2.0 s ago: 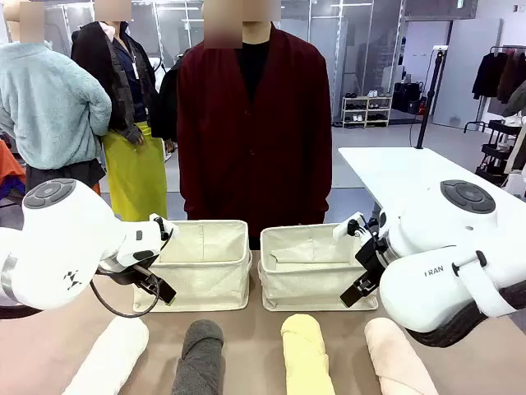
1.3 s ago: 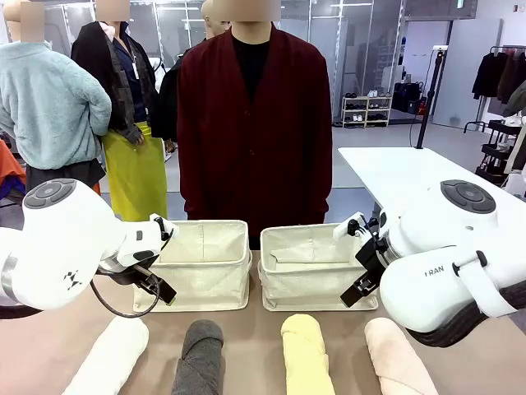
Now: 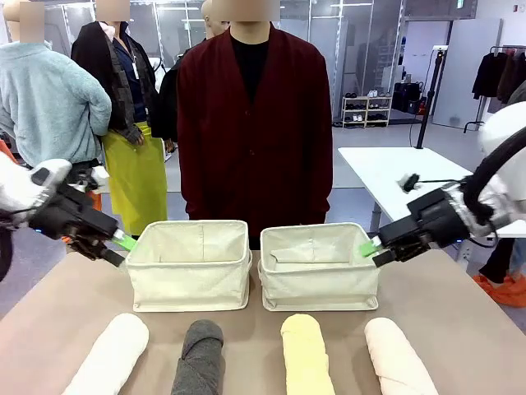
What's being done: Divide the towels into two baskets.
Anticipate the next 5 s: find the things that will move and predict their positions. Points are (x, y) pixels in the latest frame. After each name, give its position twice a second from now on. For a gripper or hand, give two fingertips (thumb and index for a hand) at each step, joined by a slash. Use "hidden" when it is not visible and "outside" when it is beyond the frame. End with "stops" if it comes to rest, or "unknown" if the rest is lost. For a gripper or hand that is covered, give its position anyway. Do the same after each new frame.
hand on the left: outside outside outside (216, 220)/(206, 230) (211, 212)/(200, 226) (206, 207)/(195, 224) (201, 205)/(191, 223) (193, 202)/(187, 222) (193, 204)/(187, 225) stops
robot's left gripper: (131, 246)/(122, 260) (26, 235)/(26, 263) outside outside outside outside (1, 256)/outside (67, 314)/(39, 319) (102, 323)/(66, 326) (111, 318)/(76, 324) (114, 323)/(76, 330)
robot's right gripper: (375, 262)/(363, 250) (478, 271)/(479, 240) outside outside stops

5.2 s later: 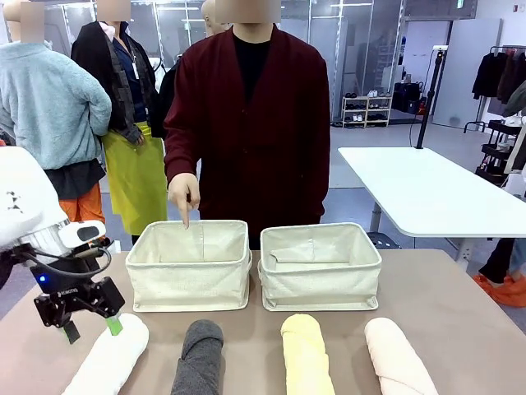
white rolled towel: (105, 361) (105, 361) (107, 360) (108, 359) (110, 357) (107, 344) (110, 326) (123, 309) (181, 237) (184, 230) (190, 238)
robot's left gripper: (117, 334)/(78, 341) (120, 350)/(79, 356) (124, 360)/(84, 366) (114, 377)/(112, 377) (123, 367)/(113, 368) (122, 332)/(107, 330) (122, 333)/(109, 325) (139, 312)/(133, 297) (189, 242)/(190, 225) (192, 230)/(194, 217) (187, 235)/(192, 209)

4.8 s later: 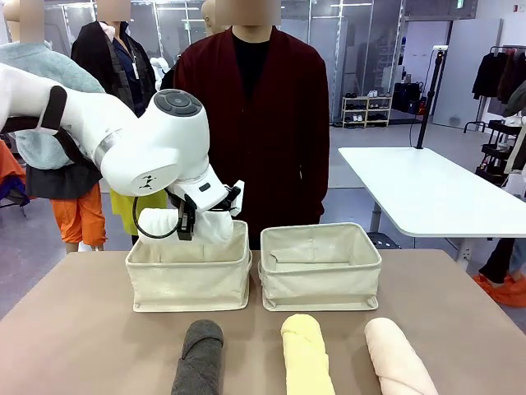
white rolled towel: (186, 226) (197, 256) (198, 264) stops
hand on the left: outside outside outside outside outside outside outside outside (212, 231)/(203, 241) (215, 216)/(205, 227) (211, 202)/(198, 220)
robot's left gripper: (189, 235)/(193, 214) (186, 236)/(191, 209) (184, 244)/(187, 213) (185, 241)/(189, 210) (185, 236)/(184, 207) (139, 258)/(132, 240) (37, 270)/(38, 270) outside stops

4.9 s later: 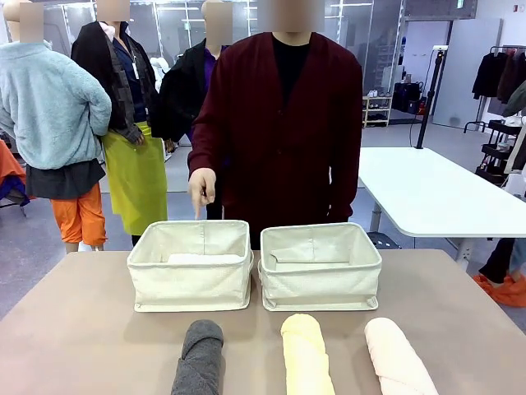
dark gray rolled towel: (198, 365) (198, 365) (198, 365) (198, 365) (200, 366) (205, 370) (207, 369) (193, 344) (180, 319) (169, 301) (178, 251)
hand on the left: (210, 202)/(197, 219) (211, 205)/(199, 225) (208, 200)/(197, 222) (199, 200)/(190, 222) (195, 205)/(186, 227) (194, 206)/(187, 229) (195, 206)/(188, 229) (196, 206)/(188, 229) stops
robot's left gripper: outside outside (51, 278)/(44, 286) (163, 290)/(140, 299) (221, 330)/(187, 337) (239, 367)/(202, 374) (238, 366)/(228, 367) (243, 331)/(228, 333) (214, 284)/(202, 285) (215, 292)/(204, 291) (208, 244)/(201, 239)

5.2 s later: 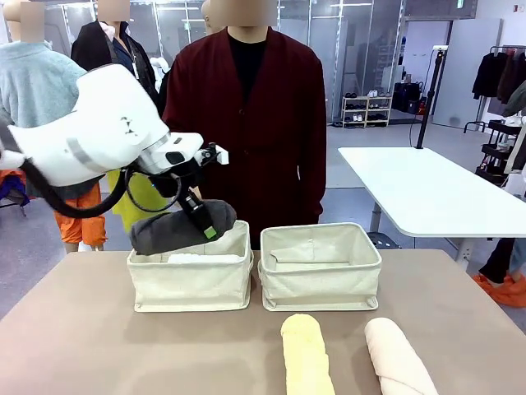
dark gray rolled towel: (183, 227) (184, 233) (193, 252) (197, 271) stops
hand on the right: outside outside outside outside outside outside outside outside (298, 225)/(304, 235) (302, 221)/(309, 234) (307, 216)/(315, 233)
robot's left gripper: (214, 234)/(209, 228) (207, 244)/(203, 230) (214, 247)/(209, 230) (217, 245)/(211, 230) (217, 245)/(211, 231) (205, 226)/(200, 221) (112, 202)/(112, 218) (30, 208)/(40, 234) outside stops

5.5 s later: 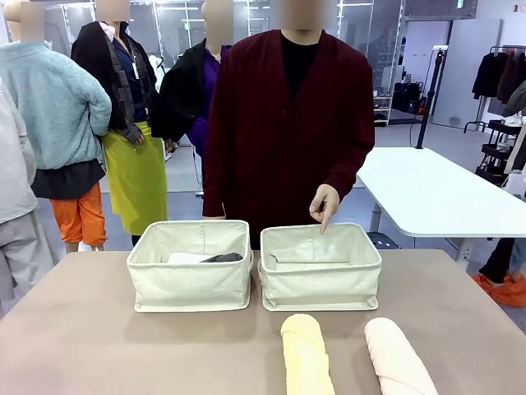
pale pink rolled towel: (400, 364) (400, 364) (400, 364) (400, 364) (400, 364) (400, 365) (399, 367) (402, 365) (414, 364) (430, 367) (444, 369)
hand on the left: (222, 236)/(214, 246) (210, 235)/(203, 245) (201, 237)/(193, 247) (196, 236)/(189, 246) (194, 235)/(187, 245) outside outside outside outside outside outside
hand on the right: (311, 211)/(321, 233) (302, 211)/(315, 234) (303, 210)/(317, 230) (298, 209)/(312, 230) (296, 209)/(310, 230) (300, 208)/(313, 229) stops
robot's right gripper: outside (524, 288)/(518, 253) (468, 296)/(447, 265) (445, 308)/(415, 283) (418, 328)/(384, 308) (401, 343)/(366, 326) (387, 348)/(377, 346) (393, 346)/(377, 343) (393, 338)/(381, 340) (400, 344)/(395, 354) (400, 347)/(396, 356)

